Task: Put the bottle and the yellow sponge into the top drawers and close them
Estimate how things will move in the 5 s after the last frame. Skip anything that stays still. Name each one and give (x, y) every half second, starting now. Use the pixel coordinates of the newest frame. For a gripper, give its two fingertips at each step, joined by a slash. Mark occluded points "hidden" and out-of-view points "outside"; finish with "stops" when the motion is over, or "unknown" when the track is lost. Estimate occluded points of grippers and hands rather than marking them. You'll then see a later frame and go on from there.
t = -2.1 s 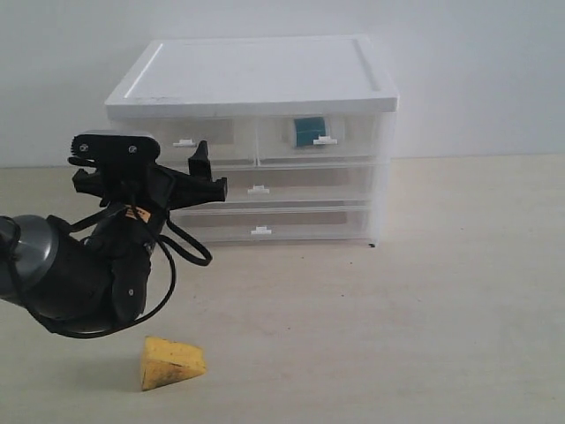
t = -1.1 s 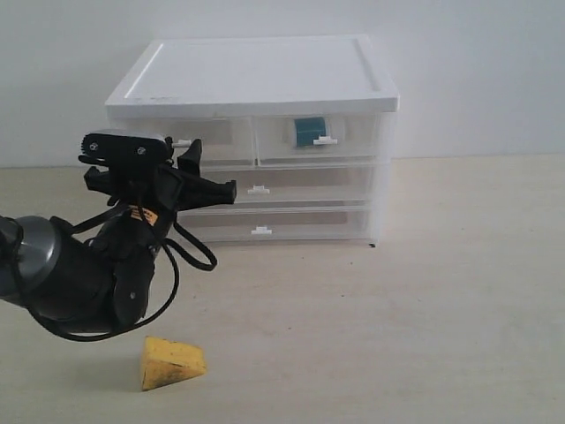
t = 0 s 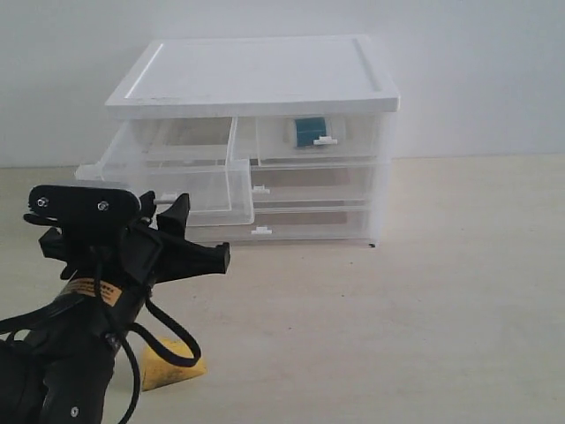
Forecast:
yellow wedge sponge: (171, 363) (171, 363) (171, 363) hidden hidden (171, 363) (171, 363) (171, 363) (171, 363) (174, 365) (204, 388)
small clear plastic drawer: (172, 171) (167, 178) (163, 182) stops
robot's left gripper: (157, 196)/(186, 198) (150, 207)/(181, 209) (139, 230)/(211, 241) (175, 272)/(240, 314) (192, 367)/(220, 421) (115, 320)/(126, 400) (127, 307)/(142, 381) (144, 329)/(157, 394) (148, 326)/(162, 383) (161, 358)/(166, 387) (180, 376)/(181, 408)

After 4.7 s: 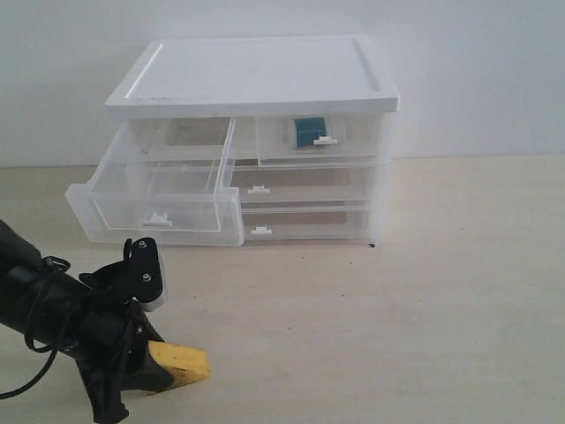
yellow wedge sponge: (176, 367) (218, 399) (268, 348) (219, 211) (157, 141) (150, 137) (168, 143) (176, 147) (179, 160) (177, 168) (177, 168)
robot's left gripper: (163, 359)/(167, 388) (197, 387)/(195, 422) (261, 368)/(255, 413) (218, 174)/(211, 216) (109, 143)/(101, 176) (145, 127)/(139, 155) (162, 138)/(156, 162) (170, 139)/(166, 163) (173, 138)/(168, 173) (168, 117)/(165, 154) (146, 99)/(140, 138)

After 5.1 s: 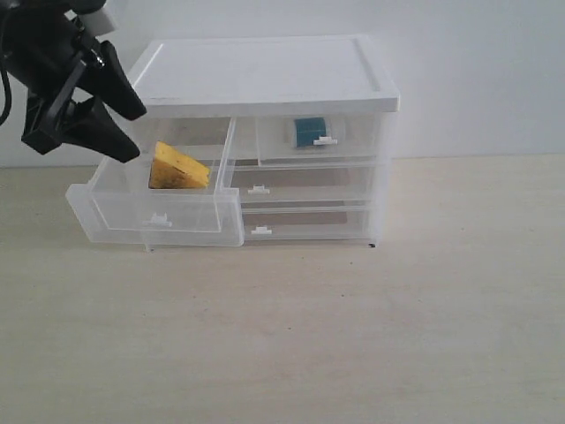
yellow wedge sponge: (177, 168) (177, 168) (177, 167) (178, 164) (180, 161) (183, 147) (187, 136) (189, 131) (190, 131) (193, 127) (197, 122)
small clear plastic drawer: (162, 183) (162, 183) (163, 182) (165, 180) (166, 177) (172, 165) (178, 155) (181, 150) (181, 149) (186, 144) (192, 135)
robot's left gripper: (141, 112)/(135, 150) (138, 165)/(127, 204) (143, 182)/(129, 220) (146, 179)/(134, 217) (140, 200)/(138, 205) (146, 178)/(145, 183) (152, 155)/(152, 159) (153, 127)/(155, 156) (142, 64)/(152, 109) (169, 158)/(169, 161) (173, 140)/(174, 142)

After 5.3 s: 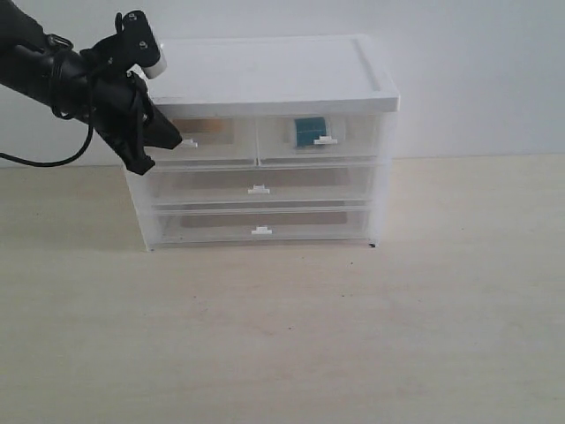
robot's left gripper: (174, 139)/(175, 142) (110, 112)/(112, 114) outside outside outside outside outside outside stops

